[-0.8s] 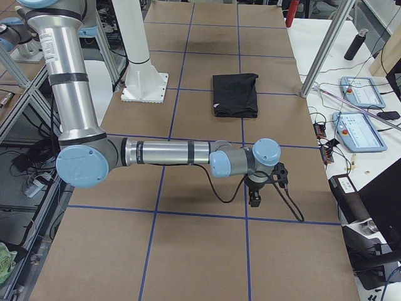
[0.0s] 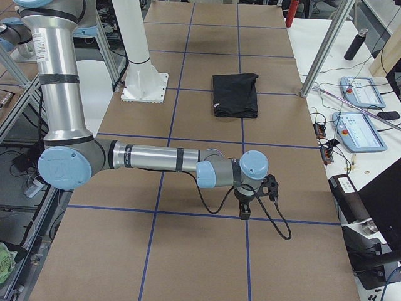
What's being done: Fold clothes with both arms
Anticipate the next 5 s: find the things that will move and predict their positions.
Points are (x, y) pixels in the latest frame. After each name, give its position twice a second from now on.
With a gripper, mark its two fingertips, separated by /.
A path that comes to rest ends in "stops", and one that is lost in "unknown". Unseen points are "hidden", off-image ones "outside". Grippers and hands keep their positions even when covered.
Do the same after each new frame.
robot's right gripper: (239, 193)/(242, 215) (240, 194)/(243, 216) (235, 194)/(236, 216) (219, 187)/(217, 209) stops

